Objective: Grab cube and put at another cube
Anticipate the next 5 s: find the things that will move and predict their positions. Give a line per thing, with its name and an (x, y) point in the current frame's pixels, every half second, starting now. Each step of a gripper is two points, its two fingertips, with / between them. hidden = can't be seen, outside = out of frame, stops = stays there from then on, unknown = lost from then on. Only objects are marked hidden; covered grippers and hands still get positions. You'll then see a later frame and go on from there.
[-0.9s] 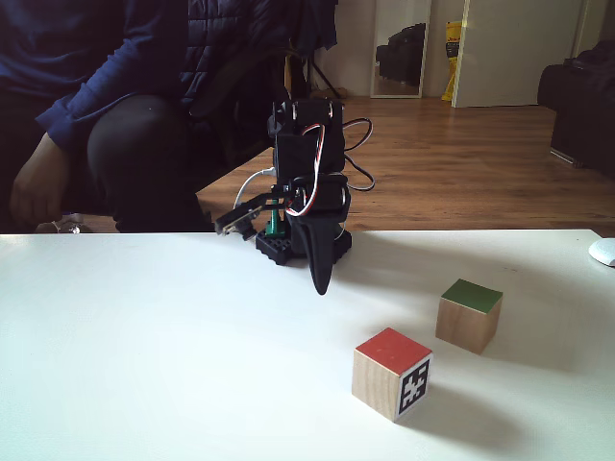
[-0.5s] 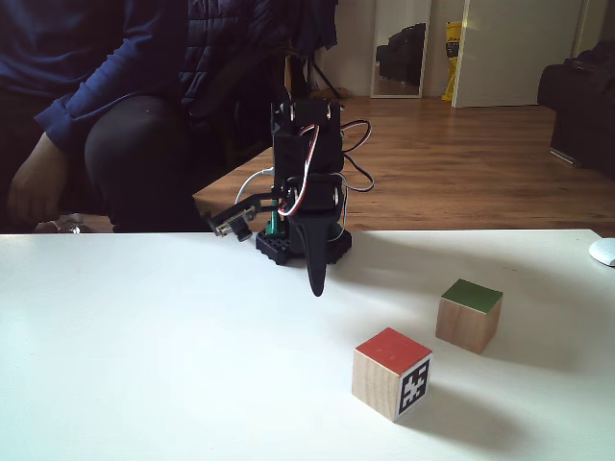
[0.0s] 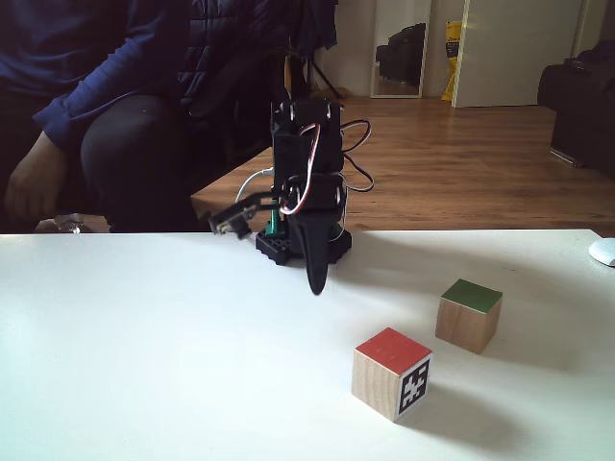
wooden cube with green top: (469, 316) (469, 316) (469, 316) (469, 316) (469, 316) (469, 316) (469, 316) (465, 312) (442, 290) (420, 280) (401, 289)
gripper: (318, 297)/(319, 297) (360, 226)/(385, 215) (401, 216)/(446, 218) (419, 250)/(479, 263) (438, 280)/(502, 297) (445, 291)/(508, 313) (441, 311)/(500, 335) (447, 316)/(487, 333) (448, 277)/(490, 290) (400, 284)/(428, 299) (389, 291)/(414, 308)

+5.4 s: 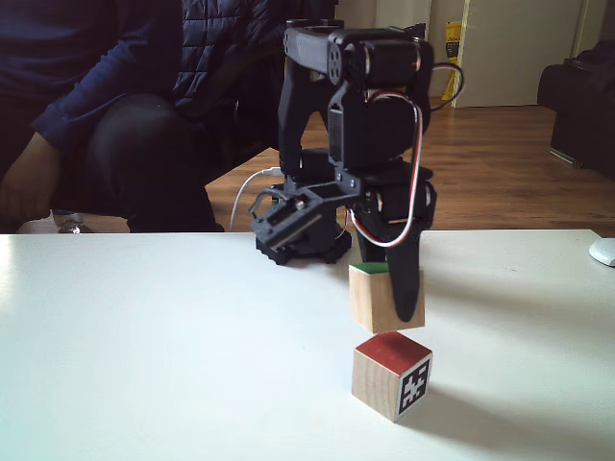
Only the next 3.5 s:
wooden cube with green top: (386, 297) (382, 305) (396, 312) (396, 317) (397, 322) stops
gripper: (378, 299)/(399, 320) (375, 306)/(394, 328) (387, 311)/(408, 335) (387, 316)/(408, 340) (386, 320)/(413, 357) (391, 297)/(425, 342) (401, 183)/(442, 182) (333, 185)/(344, 145)

